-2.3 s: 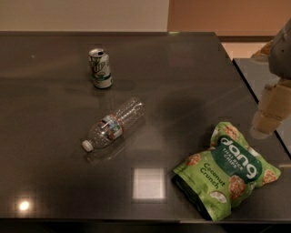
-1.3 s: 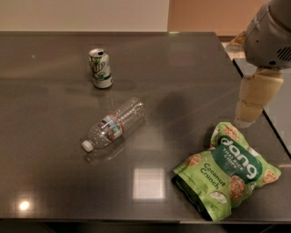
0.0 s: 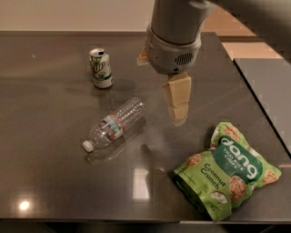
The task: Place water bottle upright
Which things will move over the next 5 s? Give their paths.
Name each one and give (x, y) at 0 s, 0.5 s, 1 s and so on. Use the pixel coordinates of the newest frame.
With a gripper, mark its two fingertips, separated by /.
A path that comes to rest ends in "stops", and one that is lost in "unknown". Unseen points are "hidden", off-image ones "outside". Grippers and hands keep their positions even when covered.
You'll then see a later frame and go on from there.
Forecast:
clear plastic water bottle: (115, 124) (115, 124) (115, 124) (115, 124) (115, 124) (115, 124) (115, 124) (114, 125) (114, 126) (110, 116) (103, 90)
robot gripper with beige fingers: (179, 122)/(139, 62) (163, 127)/(119, 73) (152, 131)/(104, 83) (145, 135)/(95, 92) (144, 137)/(95, 97) (143, 139)/(96, 102) (143, 142)/(97, 105) (134, 141)/(101, 113) (122, 136)/(106, 120) (118, 126)/(104, 110) (110, 103)/(100, 86)

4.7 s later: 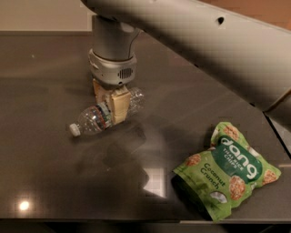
clear plastic water bottle: (108, 112) (101, 79) (95, 63) (106, 62) (124, 62) (130, 63) (131, 65) (133, 69) (135, 73) (136, 77) (136, 79)
robot gripper with beige fingers: (116, 123)/(103, 107) (107, 93)/(98, 75) (101, 78)/(95, 59) (108, 78)/(106, 57) (122, 76)/(122, 58) (127, 76)/(129, 59) (127, 77)/(130, 60) (130, 81)/(133, 63) (131, 84)/(134, 68) (132, 88)/(135, 71) (132, 89)/(136, 73)

